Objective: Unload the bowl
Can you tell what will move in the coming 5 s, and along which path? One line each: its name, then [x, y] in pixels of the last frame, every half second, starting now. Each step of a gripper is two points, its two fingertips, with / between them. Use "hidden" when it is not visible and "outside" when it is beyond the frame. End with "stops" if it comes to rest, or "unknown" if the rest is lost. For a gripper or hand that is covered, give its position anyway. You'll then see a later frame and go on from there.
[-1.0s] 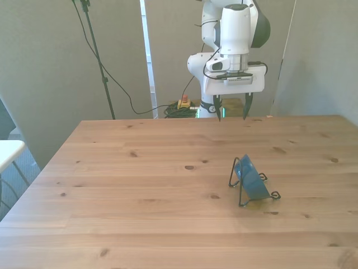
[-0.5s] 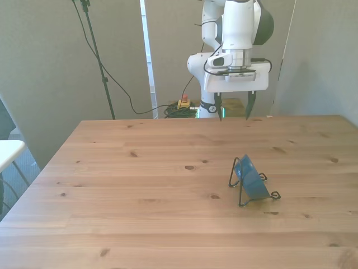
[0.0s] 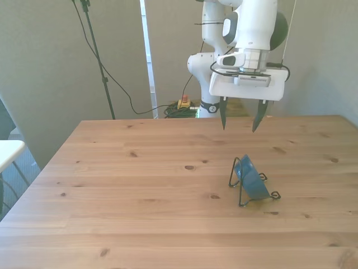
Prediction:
gripper: [225, 128]/[252, 130] [230, 139]/[260, 144] [234, 142]/[264, 151] [240, 145]/[270, 157] [243, 151]/[272, 164] [245, 155]/[274, 169] [243, 158]/[271, 173] [239, 159]/[263, 172] [240, 160]/[253, 169] [246, 161]/[247, 161] [249, 161]/[249, 161]

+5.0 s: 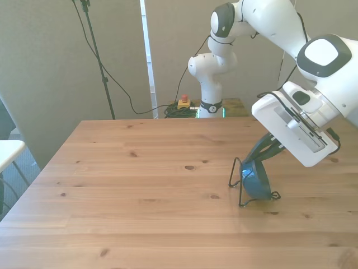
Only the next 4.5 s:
blue bowl: [256, 179] [258, 175] [277, 164] [273, 139] [263, 124] [248, 126] [247, 132] [242, 142] [241, 146] [240, 147]
gripper: [249, 161]/[249, 161] [259, 155]/[259, 155] [267, 145]/[267, 145] [267, 113]/[267, 113] [249, 112]/[249, 112] [231, 118]/[231, 118] [230, 127]/[230, 127] [222, 137]/[222, 137] [222, 145]/[222, 145] [221, 145]/[223, 145]

